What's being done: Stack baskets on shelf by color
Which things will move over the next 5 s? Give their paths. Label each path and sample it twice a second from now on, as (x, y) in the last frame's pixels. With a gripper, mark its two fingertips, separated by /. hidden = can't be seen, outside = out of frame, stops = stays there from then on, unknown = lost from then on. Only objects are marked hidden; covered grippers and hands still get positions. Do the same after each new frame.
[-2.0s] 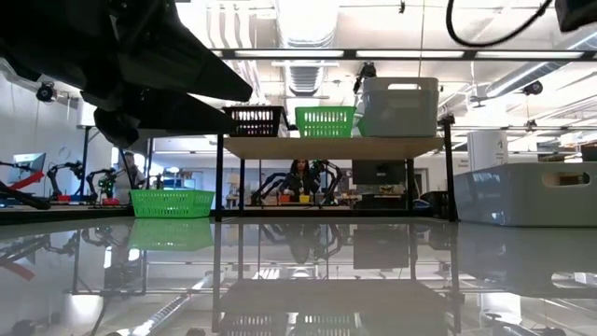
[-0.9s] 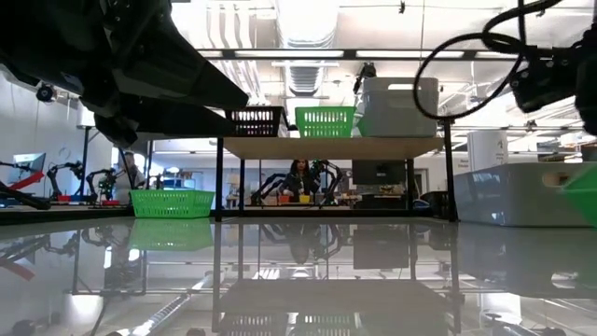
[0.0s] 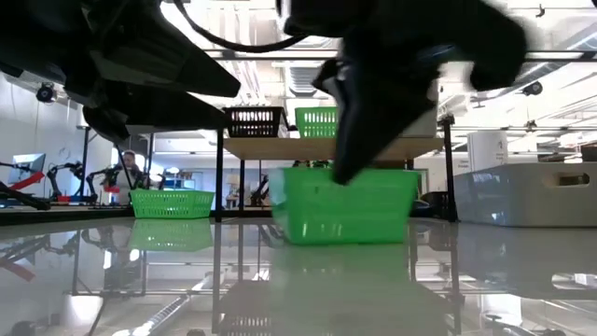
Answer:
green slotted basket: (341, 205) (330, 203) (330, 203) (330, 203) (325, 176) (320, 122) (323, 90) (323, 91) (319, 105) (320, 119) (320, 119)
robot's left gripper: (225, 119)/(233, 93) (232, 103)/(241, 73) (335, 88)/(347, 70) (344, 186)/(358, 187) (325, 201)/(326, 202) (319, 35)/(319, 35) (320, 40)/(320, 40) (325, 89)/(325, 89) (318, 97)/(318, 97) (318, 95)/(320, 94) (268, 44)/(269, 41)
robot's right gripper: (353, 150)/(352, 150) (401, 47)/(389, 58) (543, 72)/(527, 80) (527, 80)/(518, 83) (531, 120)/(526, 122) (546, 107)/(539, 112) (543, 99)/(537, 105) stops

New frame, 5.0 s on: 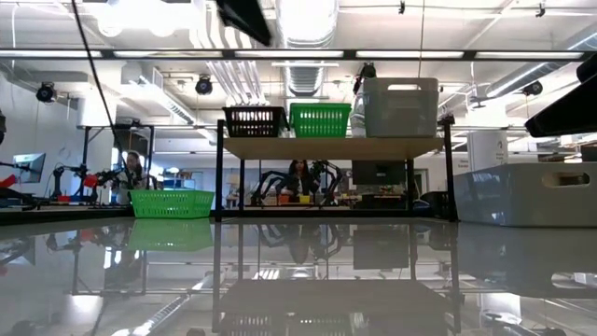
black slotted basket: hidden hidden hidden hidden (443, 203) (393, 203) (322, 204) (320, 204) (316, 204) (276, 96) (271, 100)
robot's left gripper: (268, 44)/(269, 41) (245, 55)/(241, 46) (261, 76)/(255, 63) (262, 67)/(255, 52) (288, 13)/outside (389, 65)/(397, 57) (383, 45)/(390, 34) (330, 140)/(319, 131) (318, 207)/(314, 214) (279, 63)/(279, 63) (259, 3)/(259, 3)
robot's right gripper: (543, 96)/(537, 102) outside outside (391, 122)/(393, 126) (524, 78)/(521, 84) outside (468, 89)/(464, 95) (514, 116)/(510, 120) (512, 113)/(508, 117) (513, 114)/(510, 118) (507, 112)/(504, 115)

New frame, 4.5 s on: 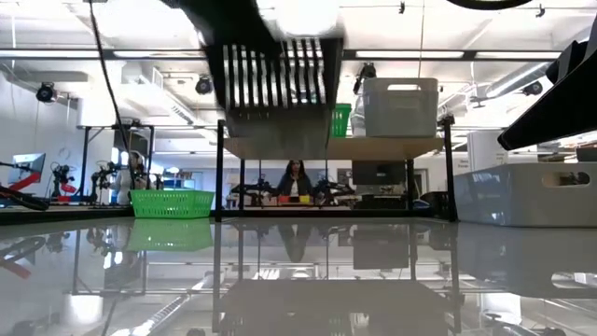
black slotted basket: (276, 96) (271, 100) (266, 105) (261, 109) (257, 110) stops
green slotted basket: (173, 203) (173, 203) (173, 203) (173, 203) (173, 203) (173, 203) (173, 203) (161, 198) (133, 185) (132, 145) (227, 61)
robot's left gripper: (279, 63)/(279, 63) (259, 3)/(259, 3) (255, 86)/(255, 86) (262, 99)/(262, 99) (241, 79)/(242, 80) (180, 97)/(183, 98) (178, 165)/(184, 165) (183, 190)/(197, 192) (178, 193)/(178, 193) (152, 130)/(152, 130) (220, 25)/(219, 25)
robot's right gripper: (513, 114)/(510, 118) (507, 112)/(504, 115) (504, 110)/(501, 113) (504, 110)/(501, 113) (504, 110)/(501, 113) (504, 110)/(501, 113) (500, 107)/(497, 111) (498, 106)/(496, 110) (498, 106)/(496, 110) (498, 106)/(496, 109) (493, 102)/(491, 105)

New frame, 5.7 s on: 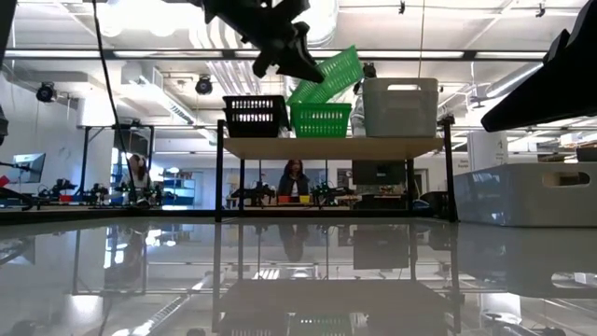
green slotted basket: (326, 80) (316, 91) (313, 95) (316, 95) (320, 93) (323, 97) (323, 115) (323, 115) (322, 115) (318, 115) (317, 115)
robot's left gripper: (320, 77)/(319, 78) (303, 92)/(303, 94) (299, 97)/(297, 99) (299, 96)/(296, 99) (300, 66)/(296, 72) (299, 80)/(294, 87) (295, 75)/(292, 82) (326, 69)/(330, 68) (312, 101)/(315, 102) (293, 86)/(295, 88) (301, 51)/(302, 50)
robot's right gripper: (493, 100)/(491, 104) (493, 99)/(491, 103) (493, 99)/(491, 103) (493, 99)/(491, 103) (493, 99)/(491, 103) (493, 99)/(491, 103) (493, 99)/(491, 103) (490, 100)/(488, 103) (490, 100)/(488, 103) (490, 100)/(488, 103) outside

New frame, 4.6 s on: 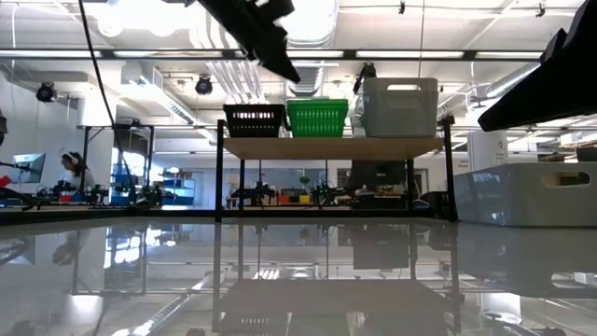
gray plastic bin: (530, 194) (530, 194) (530, 194) (530, 194) (530, 194) (533, 194) (541, 192) (551, 188) (554, 188) (543, 186) (516, 119)
robot's left gripper: (293, 78)/(295, 79) (299, 52)/(298, 51) (271, 19)/(265, 6) (279, 44)/(275, 33) (284, 65)/(280, 56) stops
robot's right gripper: (491, 100)/(489, 103) outside outside (525, 75)/(519, 79) (524, 141)/(516, 137) (522, 162)/(514, 159) (532, 143)/(521, 149) (519, 63)/(500, 82) (595, 127)/(579, 134) (588, 179)/(574, 179) outside

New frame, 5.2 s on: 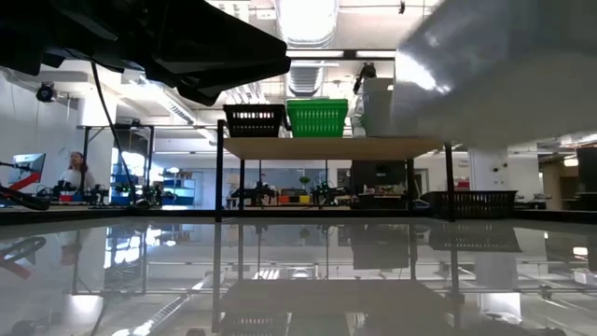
gray plastic bin: (504, 75) hidden (391, 21) (389, 66) (395, 93) (396, 97) (396, 97) (391, 78) (394, 88) (393, 99) (393, 100)
robot's right gripper: outside outside (394, 39)/(394, 39) (392, 68)/(392, 68) (403, 66)/(401, 67) (398, 64)/(395, 66) (393, 73)/(392, 73) (392, 47)/(392, 47) (394, 56)/(394, 56) (400, 46)/(399, 48) (386, 80)/(386, 80)

